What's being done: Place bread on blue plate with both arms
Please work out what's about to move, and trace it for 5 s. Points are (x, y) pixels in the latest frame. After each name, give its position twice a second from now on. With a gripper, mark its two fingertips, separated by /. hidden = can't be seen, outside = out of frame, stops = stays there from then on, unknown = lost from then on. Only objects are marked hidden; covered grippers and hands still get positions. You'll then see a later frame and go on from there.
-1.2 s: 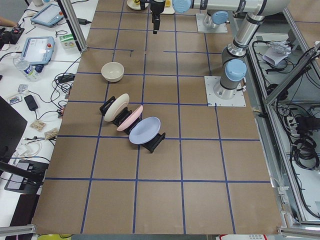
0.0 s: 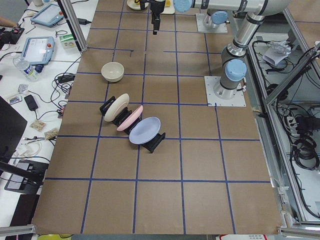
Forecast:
blue plate: (145, 130) (145, 130) (145, 130) (145, 130) (145, 130) (146, 130) (147, 130) (149, 129) (161, 120) (158, 103) (147, 84)
right gripper: (155, 34)/(155, 32) (151, 46)/(152, 42) (154, 74)/(156, 70) (160, 112)/(164, 108) (157, 134)/(163, 130) (158, 138)/(163, 135) (159, 138)/(164, 135) (161, 138)/(165, 136) (173, 129)/(176, 127) (170, 113)/(173, 111) (160, 93)/(164, 91)

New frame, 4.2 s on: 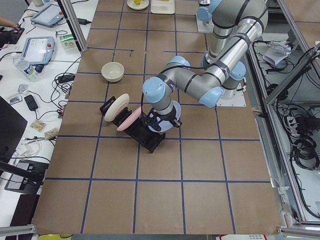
blue plate: (165, 116) (154, 97) (144, 77) (136, 61) (139, 57) (142, 53) (144, 50) stops
yellow ridged bread: hidden hidden hidden (145, 2) (144, 8) (143, 13) (142, 20) (143, 34) (143, 43) (144, 46) (145, 49)
right gripper: (177, 127)/(180, 125) (167, 106)/(170, 105) (157, 86)/(160, 85) (150, 69)/(153, 68) (151, 65)/(154, 63) (152, 60)/(155, 57) (153, 54)/(157, 51) (153, 44)/(157, 42) (152, 40)/(155, 38) (149, 42)/(150, 39) (146, 44)/(146, 41)
left gripper: outside outside outside outside outside outside (142, 22)/(142, 18) (142, 36)/(142, 32) (142, 39)/(142, 36) (144, 33)/(144, 30) (145, 27)/(145, 23)

